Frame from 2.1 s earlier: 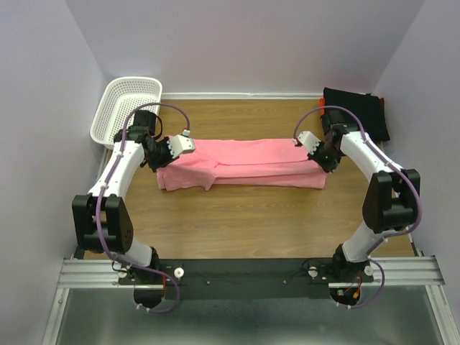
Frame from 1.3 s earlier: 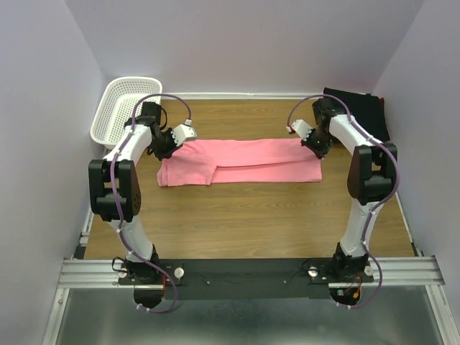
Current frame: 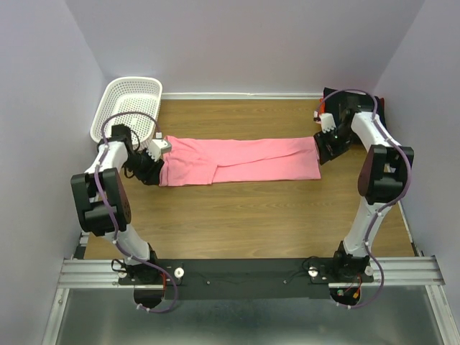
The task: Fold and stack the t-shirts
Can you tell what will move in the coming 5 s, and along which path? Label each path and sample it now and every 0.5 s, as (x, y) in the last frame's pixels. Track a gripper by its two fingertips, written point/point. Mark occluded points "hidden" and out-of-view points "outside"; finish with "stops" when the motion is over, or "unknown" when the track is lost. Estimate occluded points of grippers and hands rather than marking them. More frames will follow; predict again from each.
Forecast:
robot's left gripper: (154, 176)/(159, 183) (159, 179)/(164, 184) (163, 185)/(163, 185) (158, 186)/(158, 186) (154, 190)/(158, 193) (170, 195)/(173, 199) (172, 191)/(175, 195) (173, 191)/(176, 194) (173, 191)/(175, 193) (174, 191)/(174, 191) (172, 185)/(172, 185)
robot's right gripper: (320, 164)/(328, 160) (314, 174)/(322, 172) (318, 176)/(318, 176) (326, 182)/(326, 182) (324, 181)/(332, 178) (266, 174)/(272, 172) (223, 188)/(231, 186) (211, 190)/(218, 189) (210, 193)/(215, 193) (212, 193)/(212, 193) (210, 185)/(210, 185)

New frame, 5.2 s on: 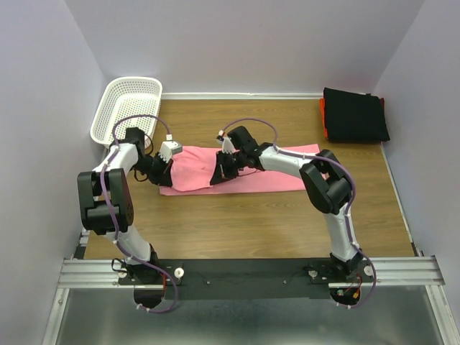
robot's left gripper: (172, 184)/(172, 184) (172, 158)/(172, 158) (174, 185)/(178, 189) (180, 186)/(184, 190) (184, 182)/(184, 182) (180, 156)/(180, 156) (180, 154)/(180, 154) (177, 162)/(177, 162) (173, 164)/(176, 166) (182, 159)/(183, 159) (191, 162)/(192, 163)
robot's right gripper: (211, 184)/(211, 184) (211, 161)/(211, 161) (212, 164)/(212, 164) (212, 164)/(212, 164) (213, 163)/(213, 163) (215, 161)/(215, 161) (214, 160)/(214, 160) (217, 169)/(217, 169) (214, 171)/(222, 173) (234, 158)/(238, 159) (268, 162)/(275, 160)

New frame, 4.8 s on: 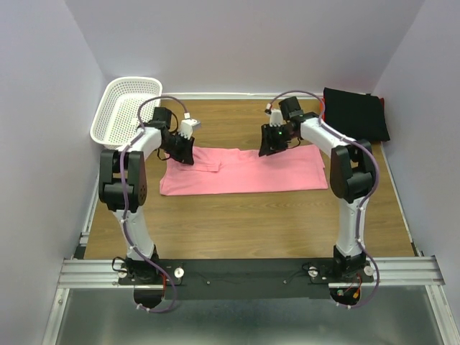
pink t-shirt: (243, 170) (243, 170) (244, 173) (244, 179) (238, 182) (236, 181) (236, 180) (241, 171) (243, 165) stops
robot's left gripper: (191, 162)/(193, 163) (195, 140)/(197, 141) (196, 119)/(201, 122) (199, 144)/(201, 144) (230, 122)/(235, 125) (215, 118)/(221, 122) (220, 151)/(224, 153) (225, 145)/(227, 146) (210, 115)/(223, 124) (188, 94)/(204, 117) (224, 209)/(220, 230)
robot's right gripper: (259, 156)/(265, 155) (268, 174)/(275, 172) (270, 174)/(276, 172) (270, 198)/(272, 197) (245, 191)/(249, 188) (252, 147)/(257, 146) (256, 144)/(260, 144) (259, 129)/(263, 128) (255, 114)/(272, 109) (269, 121)/(284, 103) (272, 227)/(273, 208)

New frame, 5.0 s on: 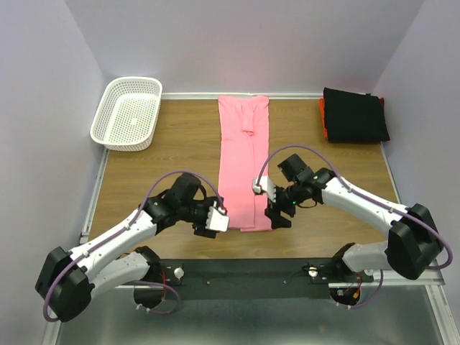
pink t-shirt: (244, 163) (244, 163) (244, 163) (244, 163) (244, 163) (244, 164) (245, 161) (245, 151) (244, 145) stops
robot's left gripper: (224, 209)/(220, 230) (226, 219)/(223, 229) (223, 221)/(220, 229) (224, 222)/(221, 229) (226, 221)/(223, 227) (222, 226)/(222, 226) (222, 217)/(222, 217) (222, 179)/(222, 179) (222, 151)/(222, 151) (222, 142)/(222, 142) (223, 141)/(223, 141)
robot's right gripper: (272, 227)/(272, 209) (269, 234)/(268, 221) (268, 230)/(267, 221) (268, 231)/(267, 215) (266, 232)/(265, 219) (265, 226)/(265, 226) (266, 221)/(266, 221) (266, 181)/(266, 181) (265, 158)/(265, 158) (265, 147)/(265, 147) (265, 146)/(265, 146)

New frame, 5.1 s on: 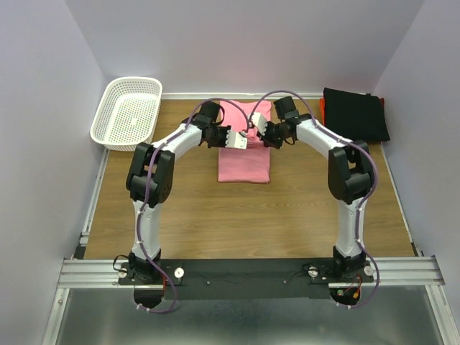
robot's left gripper: (223, 141)/(223, 141) (214, 121)/(215, 133) (222, 152)/(227, 160) (223, 176)/(228, 178) (212, 155)/(217, 165) (223, 169)/(222, 179) (225, 171)/(224, 180) (225, 174)/(223, 180) (224, 175)/(222, 184) (222, 180)/(222, 180) (224, 169)/(224, 169)
robot's right gripper: (265, 145)/(265, 145) (265, 142)/(271, 132) (259, 157)/(265, 154) (260, 179)/(265, 178) (270, 167)/(275, 162) (262, 181)/(265, 174) (262, 182)/(265, 175) (263, 183)/(266, 175) (262, 186)/(264, 179) (263, 182)/(263, 182) (267, 170)/(267, 170)

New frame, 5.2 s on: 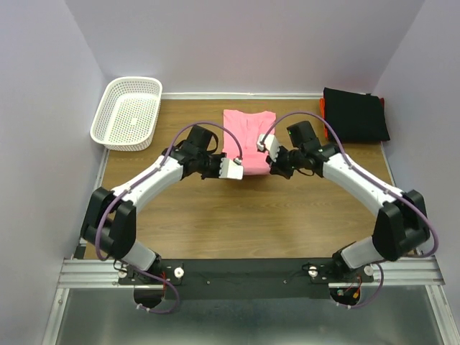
pink t-shirt: (249, 143) (255, 174) (255, 187) (253, 191) (252, 189) (252, 185) (254, 183) (259, 180) (259, 179) (257, 173) (257, 174)
robot's left gripper: (224, 172)/(224, 172) (237, 195)/(237, 195) (239, 166)/(239, 166) (234, 184)/(234, 184) (230, 156)/(230, 156) (226, 156)/(227, 161) (227, 148)/(229, 154) (235, 151)/(238, 158) (241, 163)/(243, 164) (233, 153)/(236, 155) (246, 193)/(248, 193)
robot's right gripper: (271, 172)/(271, 172) (286, 193)/(286, 193) (286, 180)/(286, 180) (280, 182)/(280, 182) (276, 163)/(276, 163) (274, 166)/(274, 166) (281, 161)/(281, 161) (279, 160)/(290, 153) (272, 172)/(278, 171) (268, 154)/(274, 153) (263, 190)/(267, 192)

